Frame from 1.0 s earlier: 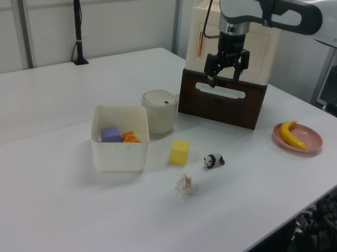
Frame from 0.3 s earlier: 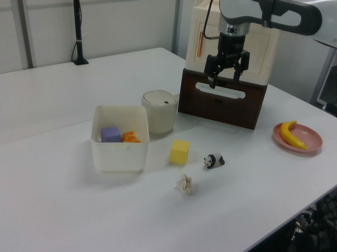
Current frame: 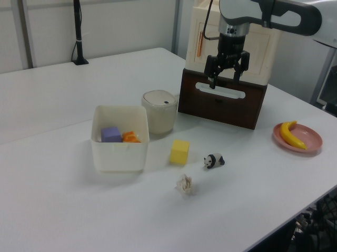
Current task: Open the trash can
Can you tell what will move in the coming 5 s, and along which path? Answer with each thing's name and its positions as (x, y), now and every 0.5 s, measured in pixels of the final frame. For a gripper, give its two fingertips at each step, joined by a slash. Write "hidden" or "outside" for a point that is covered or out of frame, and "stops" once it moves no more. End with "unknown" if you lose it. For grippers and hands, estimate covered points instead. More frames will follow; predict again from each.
cream trash can lid: (159, 98) (159, 98) (159, 98) (159, 98) (159, 98) (159, 98) (159, 98) (159, 98) (159, 98) (158, 94) (155, 83)
gripper: (235, 84)/(213, 88) (235, 84)/(213, 88) (234, 87)/(212, 91) (225, 89)/(204, 93) (219, 93)/(198, 98) (216, 92)/(197, 96) (197, 91)/(190, 93) (172, 90)/(169, 91) (165, 96)/(162, 96) (165, 98)/(162, 99) (179, 82)/(173, 83)

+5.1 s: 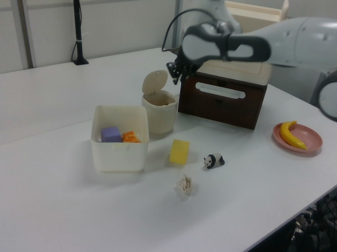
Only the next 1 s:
gripper: (183, 82)/(176, 83) (224, 78)/(203, 83) (231, 80)/(210, 86)

